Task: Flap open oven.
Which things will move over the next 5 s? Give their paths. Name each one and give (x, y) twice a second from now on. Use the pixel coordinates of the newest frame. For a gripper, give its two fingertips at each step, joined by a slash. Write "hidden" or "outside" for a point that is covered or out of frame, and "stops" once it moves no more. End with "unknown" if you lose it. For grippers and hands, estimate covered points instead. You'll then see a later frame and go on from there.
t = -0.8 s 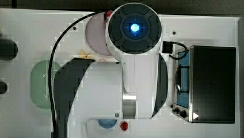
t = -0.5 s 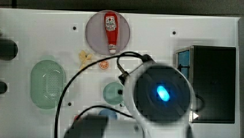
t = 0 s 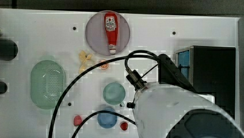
blue oven door with black handle: (183, 79) (183, 79) (183, 79) (183, 79) (183, 79) (183, 79) (183, 79) (180, 78) (172, 78) (165, 78) (162, 78)
gripper: (151, 100)/(138, 83) (149, 94)/(143, 87) (176, 95)/(169, 90) (204, 88)/(197, 86) (193, 84)/(187, 83) (190, 84)/(183, 84) (190, 85)/(184, 85) (182, 81)/(176, 82) (166, 79)/(161, 79) (151, 81)/(147, 81) (148, 81)/(144, 81)

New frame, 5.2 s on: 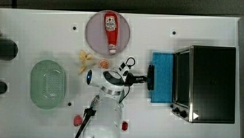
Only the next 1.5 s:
gripper: (148, 81)/(145, 81) (143, 76)/(138, 75) (132, 60)/(127, 54) (146, 72)/(142, 64)

